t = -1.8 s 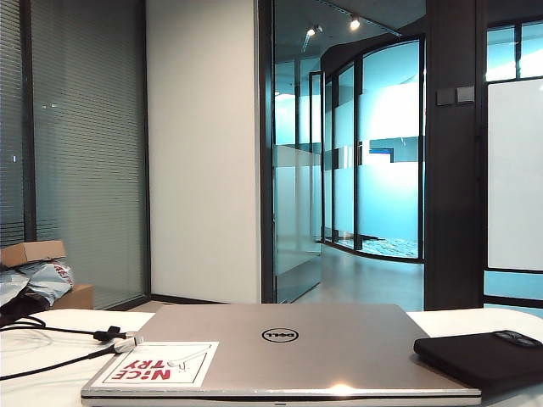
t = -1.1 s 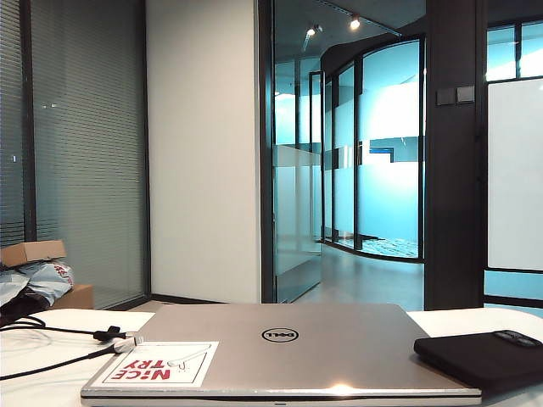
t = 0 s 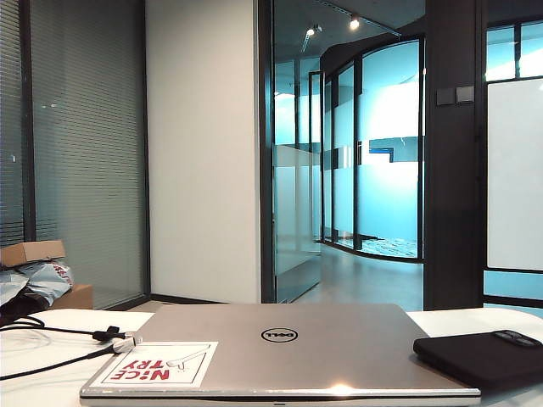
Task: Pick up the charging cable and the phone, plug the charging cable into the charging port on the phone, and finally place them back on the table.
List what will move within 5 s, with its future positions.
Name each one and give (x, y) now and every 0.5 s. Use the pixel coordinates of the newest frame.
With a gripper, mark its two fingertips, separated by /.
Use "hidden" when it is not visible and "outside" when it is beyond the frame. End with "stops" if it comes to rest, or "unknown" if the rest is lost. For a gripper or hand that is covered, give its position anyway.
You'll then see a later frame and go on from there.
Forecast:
black charging cable: (75, 360) (75, 360) (75, 360) (75, 360) (75, 360) (75, 360) (75, 360) (73, 359) (67, 362) (78, 303) (97, 254)
robot's left gripper: outside outside/(3, 93) (83, 171)/(86, 172) (69, 245)/(92, 264) (72, 254)/(84, 307) (81, 296)/(92, 353) (89, 312)/(101, 370) (102, 329)/(109, 367) (88, 377)/(89, 382) (114, 276)/(116, 278) (184, 193)/(188, 193)
robot's right gripper: outside outside outside outside outside outside outside outside outside (419, 4)/(419, 4) (452, 29)/(452, 29)

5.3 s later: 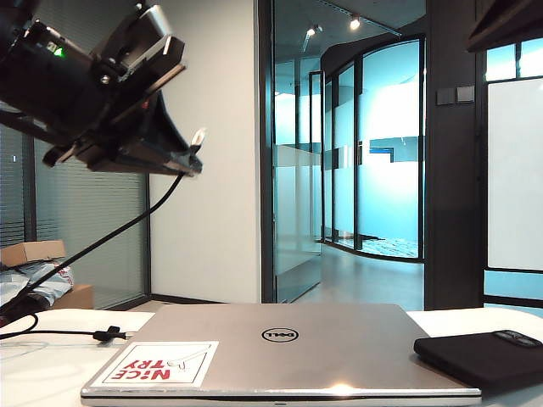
black charging cable: (109, 237) (104, 252) (102, 260) (102, 260) (102, 260) (103, 256) stops
robot's left gripper: (192, 174)/(196, 172) (183, 198)/(187, 196) (175, 214)/(179, 213) (175, 214)/(179, 213) (176, 213)/(180, 212) (180, 205)/(184, 203) stops
robot's right gripper: (479, 43)/(479, 43) (519, 112)/(519, 112) outside (536, 229)/outside (541, 272)/outside (517, 308)/outside (505, 315)/outside (499, 322)/outside (491, 320)/(539, 398) (490, 323)/(534, 397) (502, 346)/(532, 394)

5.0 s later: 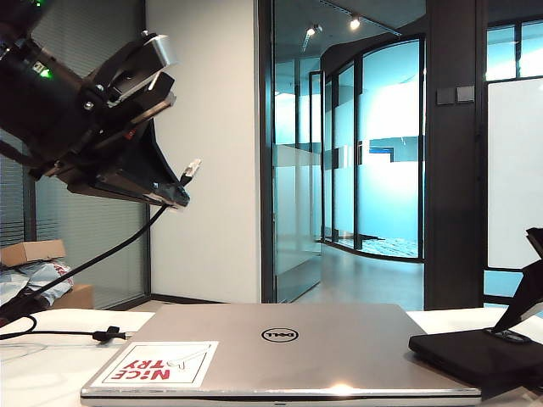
black charging cable: (103, 255) (103, 255) (103, 256) (103, 258) (103, 258) (103, 258) (103, 258) (108, 265) (130, 291) (145, 305) (149, 308)
black phone: (482, 354) (477, 339) (473, 332) (485, 314) (539, 269) (541, 342) (540, 361) (529, 351) (454, 269) (367, 197) (324, 180)
robot's left gripper: (180, 205)/(184, 203) (180, 205)/(184, 203) (179, 205)/(184, 204) (178, 208)/(182, 207) (178, 208)/(182, 207) (178, 208)/(182, 207) (178, 209)/(182, 207) (178, 209)/(182, 208) (226, 233)/(231, 230) (271, 240)/(278, 235) (279, 230)/(285, 225)
robot's right gripper: (502, 346)/(532, 394) (512, 354)/(518, 365) (510, 345)/(515, 352) (514, 264)/(519, 270) outside outside outside outside (437, 271)/(442, 274) (346, 187)/(348, 191) (306, 187)/(308, 191)

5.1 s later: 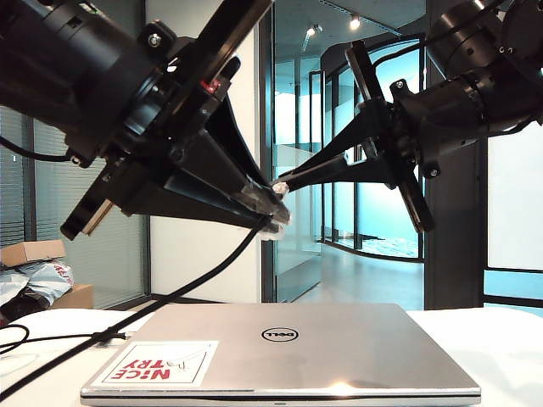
black phone: (311, 175) (305, 172) (300, 172) (301, 173) (302, 176) (298, 169) (296, 165) (300, 171) (301, 171) (302, 173) (304, 175)
robot's right gripper: (297, 178)/(298, 182) (287, 175)/(289, 179) (280, 174)/(282, 178) (281, 179)/(283, 183) (283, 181)/(285, 186) (282, 177)/(284, 181) (279, 165)/(281, 169) (283, 176)/(284, 181) (282, 175)/(284, 180) (281, 174)/(282, 178) (282, 179)/(284, 183)

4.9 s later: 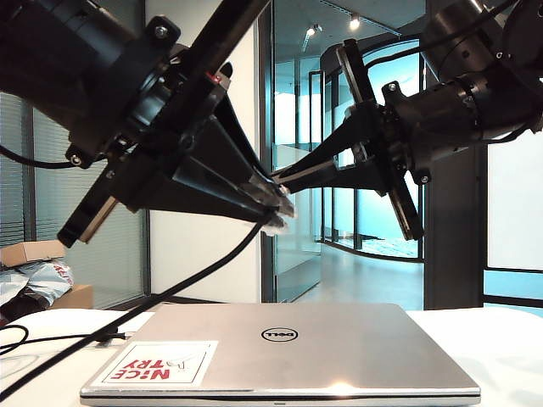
black charging cable: (150, 304) (150, 306) (151, 310) (154, 315) (169, 336) (211, 391) (49, 358) stops
black phone: (304, 176) (301, 175) (294, 176) (292, 180) (300, 193) (410, 230) (511, 267) (512, 330) (514, 358) (510, 362) (508, 364)
robot's left gripper: (285, 220)/(291, 214) (285, 221)/(291, 214) (285, 221)/(291, 214) (285, 221)/(292, 214) (269, 226)/(326, 170) (300, 125)/(302, 123) (222, 140)/(226, 138) (183, 143)/(186, 142) (184, 142)/(187, 140) (184, 141)/(188, 140) (167, 116)/(171, 114)
robot's right gripper: (282, 179)/(284, 183) (281, 177)/(283, 181) (274, 177)/(276, 181) (274, 177)/(275, 182) (289, 187)/(291, 192) (398, 237)/(401, 240) (518, 268)/(522, 270) (519, 329)/(523, 330) (521, 353)/outside (536, 278)/outside outside

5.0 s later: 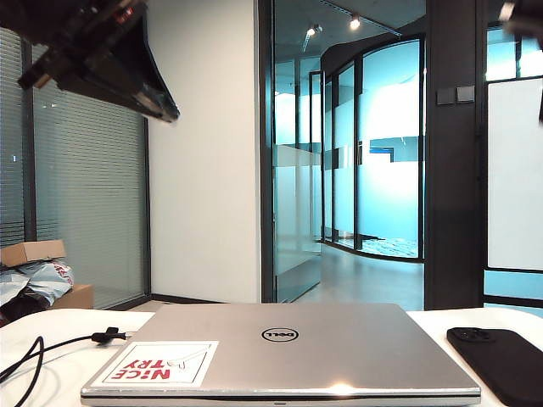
robot's left gripper: (168, 118)/(172, 116) (142, 150)/(146, 148) (134, 221)/(138, 220) (146, 194)/(149, 193) (76, 69)/(79, 68) outside outside outside outside stops

